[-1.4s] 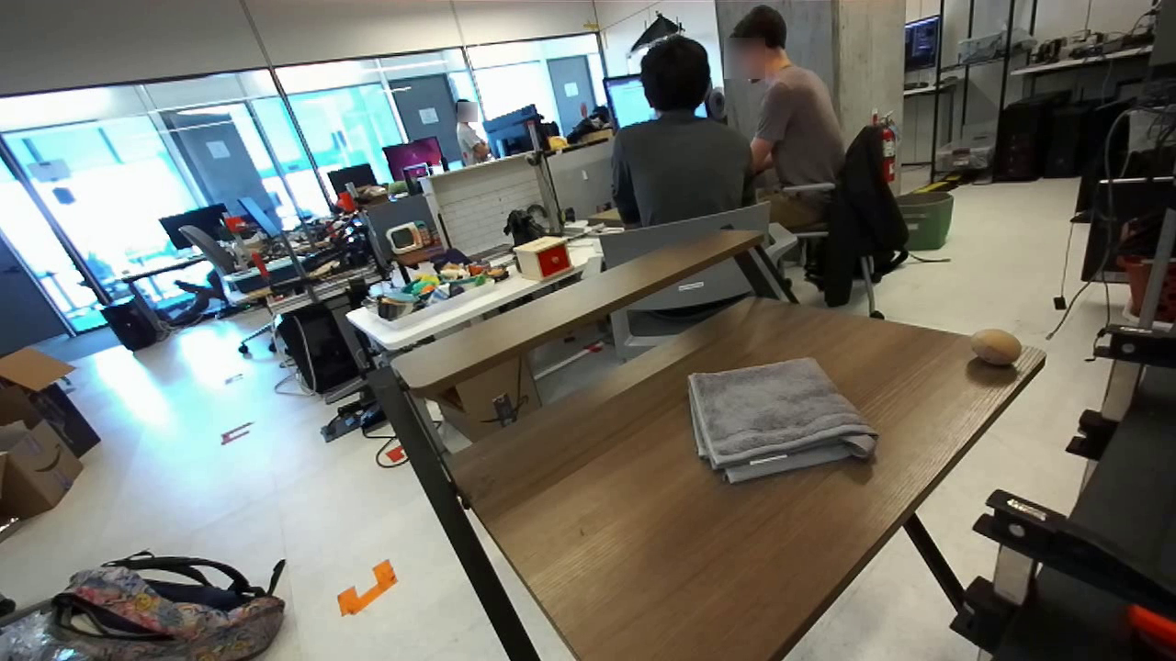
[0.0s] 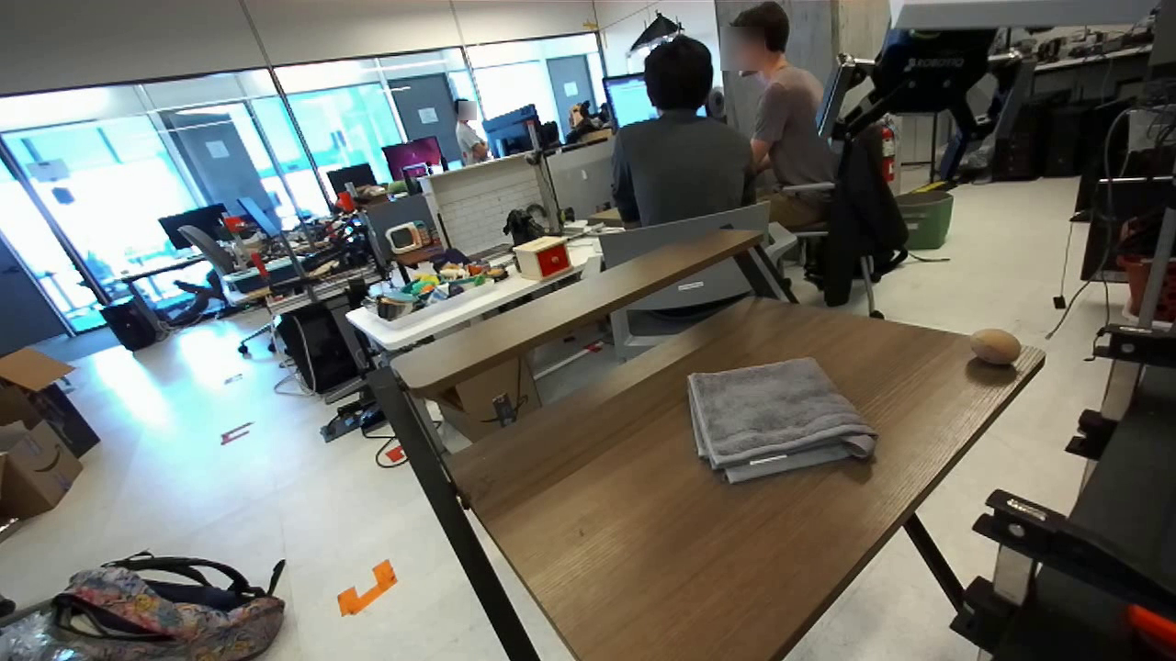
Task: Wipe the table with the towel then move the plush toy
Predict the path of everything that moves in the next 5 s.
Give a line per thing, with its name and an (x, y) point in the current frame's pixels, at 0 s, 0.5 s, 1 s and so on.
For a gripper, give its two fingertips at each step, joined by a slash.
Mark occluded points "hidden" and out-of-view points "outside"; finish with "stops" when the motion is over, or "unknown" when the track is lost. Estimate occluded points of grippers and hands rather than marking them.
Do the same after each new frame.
gripper: (939, 175)/(842, 175) (929, 231)/(832, 244) (962, 284)/(858, 297) (967, 289)/(864, 302) (967, 289)/(863, 302) (945, 289)/(845, 297) (902, 303)/(831, 319) (887, 299)/(841, 313) (862, 305)/(817, 327) (753, 348)/(701, 375) (768, 386)/(717, 418)

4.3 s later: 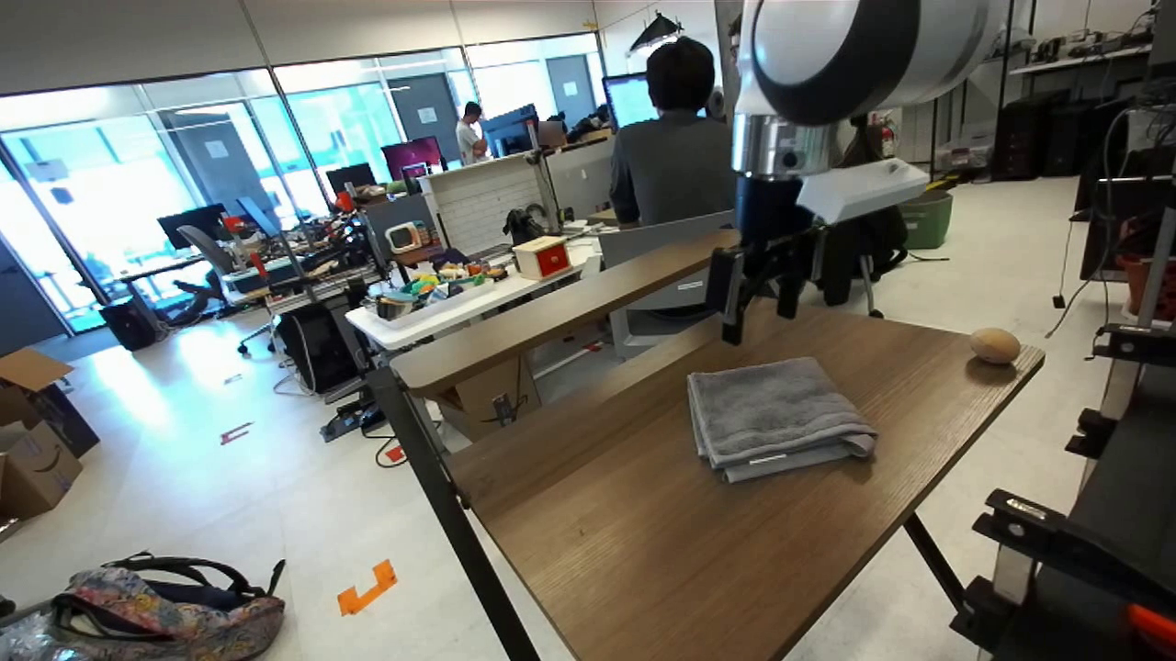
folded gray towel: (775, 417) (776, 417) (779, 415) (785, 412) (805, 408) (799, 394) (796, 354) (802, 331) (684, 373) (591, 445) (695, 398)
gripper: (783, 317)/(734, 341) (762, 380)/(711, 412) (768, 386)/(717, 418) (775, 382)/(724, 415) (796, 388)/(744, 420) (809, 385)/(750, 407) (815, 352)/(756, 356) (828, 327)/(774, 322) (702, 363)/(650, 342) (614, 427)/(556, 399) (716, 390)/(660, 372)

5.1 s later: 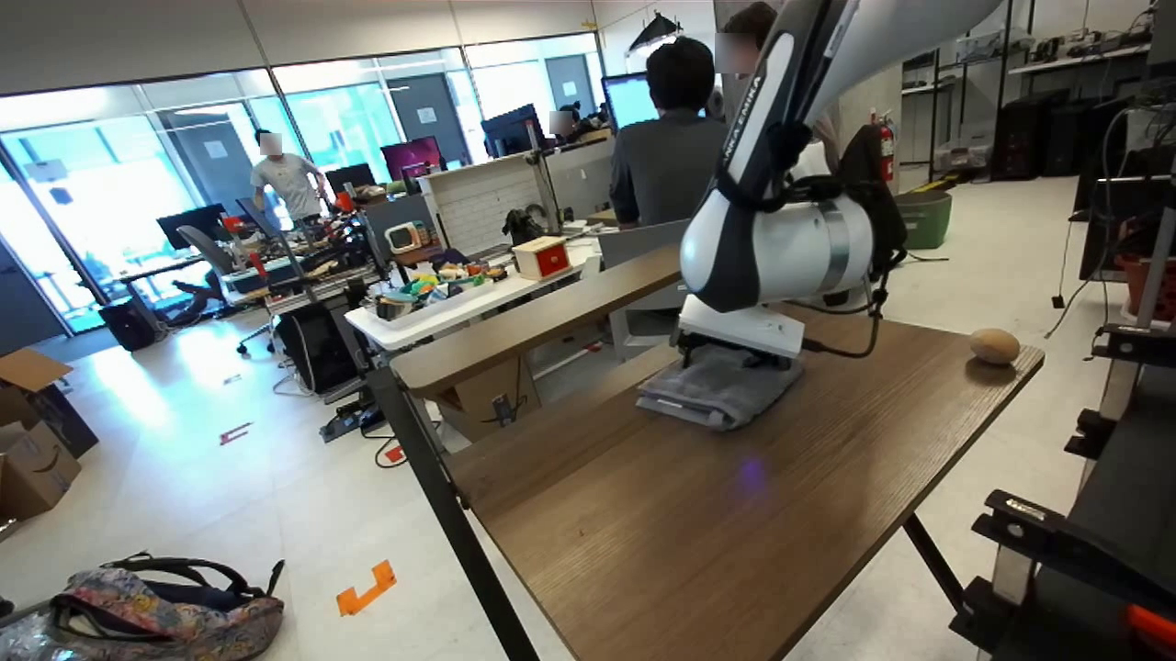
folded gray towel: (722, 386) (807, 365) (775, 425) (691, 529) (711, 487) (762, 403) (774, 377) (751, 371) (661, 404) (604, 443) (606, 460)
gripper: (749, 381)/(691, 366) (849, 351)/(788, 350) (797, 397)/(733, 403) (685, 513)/(607, 522) (705, 453)/(638, 459) (825, 360)/(767, 371) (846, 336)/(790, 345) (753, 361)/(697, 361) (669, 387)/(612, 379) (624, 418)/(563, 407) (618, 446)/(553, 435)

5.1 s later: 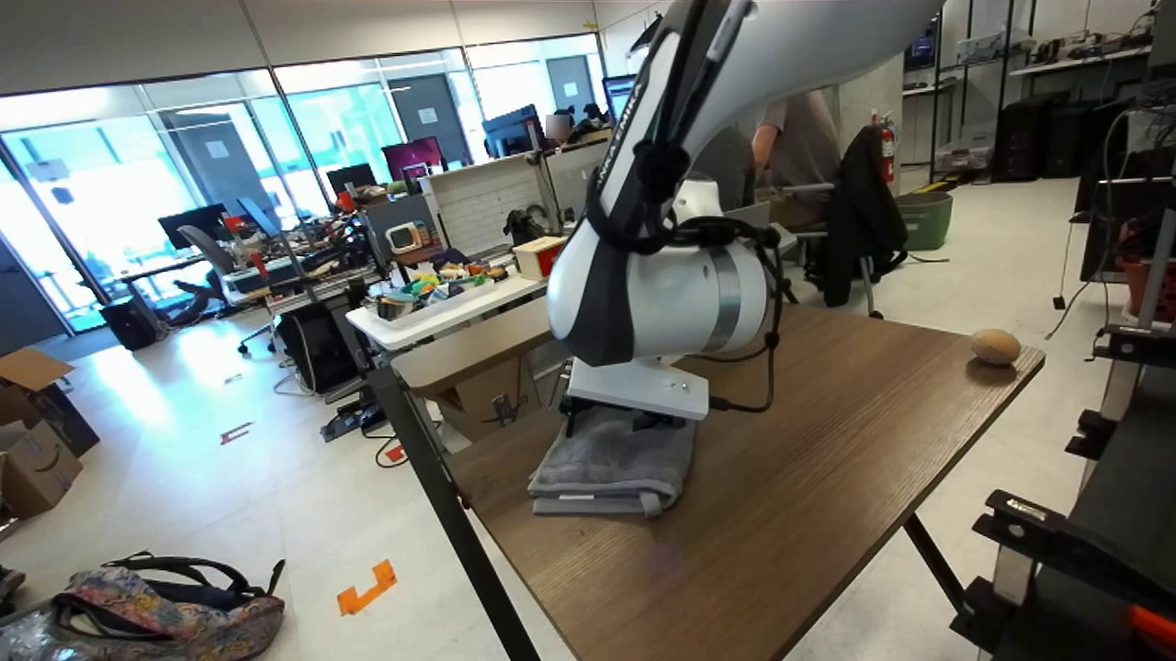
folded gray towel: (614, 461) (729, 426) (755, 415) stops
tan egg-shaped plush toy: (994, 347) (994, 347) (994, 347) (994, 347) (994, 347) (994, 347) (994, 347) (994, 347) (994, 347) (974, 348) (933, 341)
gripper: (636, 443)/(571, 432) (736, 404)/(671, 409) (794, 316)/(733, 335) (911, 270)/(855, 308) (907, 286)/(848, 320) (1012, 302)/(935, 333) (1043, 297)/(962, 329) (1015, 323)/(933, 342) (1020, 327)/(937, 345) (1001, 359)/(929, 370) (962, 359)/(928, 362)

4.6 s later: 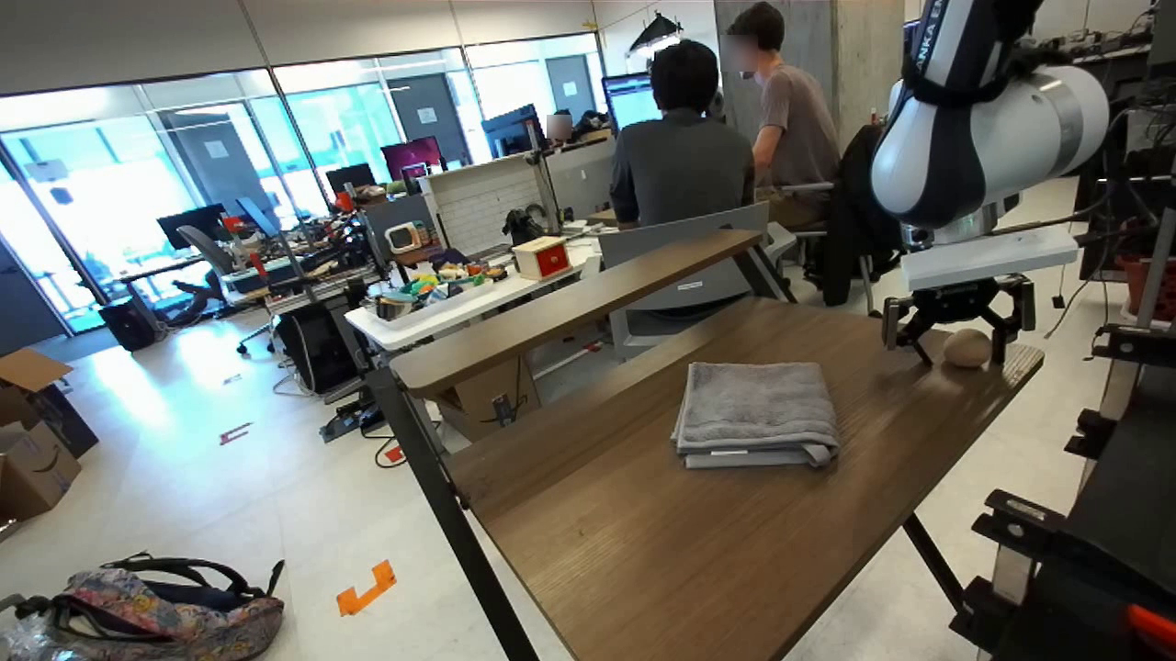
folded gray towel: (755, 415) (755, 415) (755, 415) (755, 415) (755, 415) (755, 415) (755, 415) (755, 415) (761, 413) (772, 410) (783, 407)
tan egg-shaped plush toy: (968, 349) (924, 339) (794, 339) (665, 341) (637, 366) (609, 390) (606, 408) (616, 423) (622, 430) stops
gripper: (999, 360)/(931, 370) (943, 357)/(919, 359) (799, 353)/(791, 352) (668, 369)/(660, 367) (639, 430)/(632, 428) (621, 425)/(614, 423) (585, 422)/(578, 419) (606, 428)/(583, 420) (691, 406)/(633, 398) (792, 306)/(726, 321) (783, 324)/(719, 332)

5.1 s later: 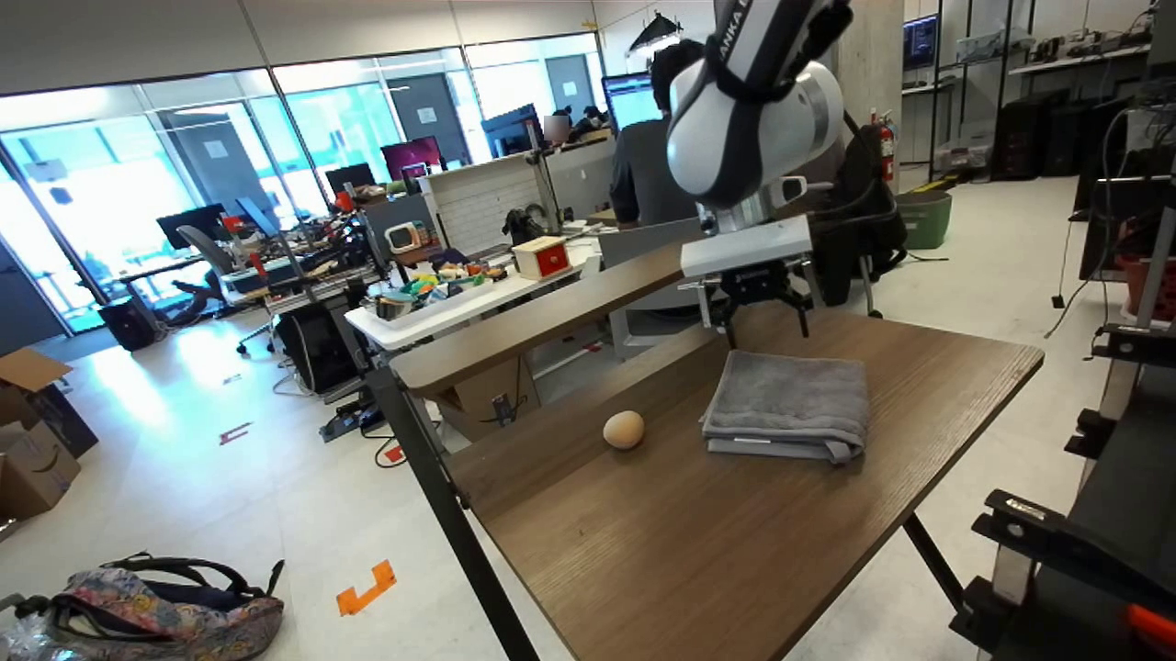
folded gray towel: (786, 406) (786, 407) (785, 408) (784, 408) (774, 419) (754, 386) (756, 363) (769, 345) (816, 332) (821, 339) (829, 362)
gripper: (806, 333)/(741, 345) (823, 347)/(757, 360) (805, 347)/(737, 354) (812, 355)/(743, 363) (806, 408)/(736, 415) (789, 390)/(729, 386) (792, 366)/(746, 356) (805, 351)/(762, 342) (852, 330)/(809, 325) (854, 329)/(804, 334) (857, 346)/(799, 363)

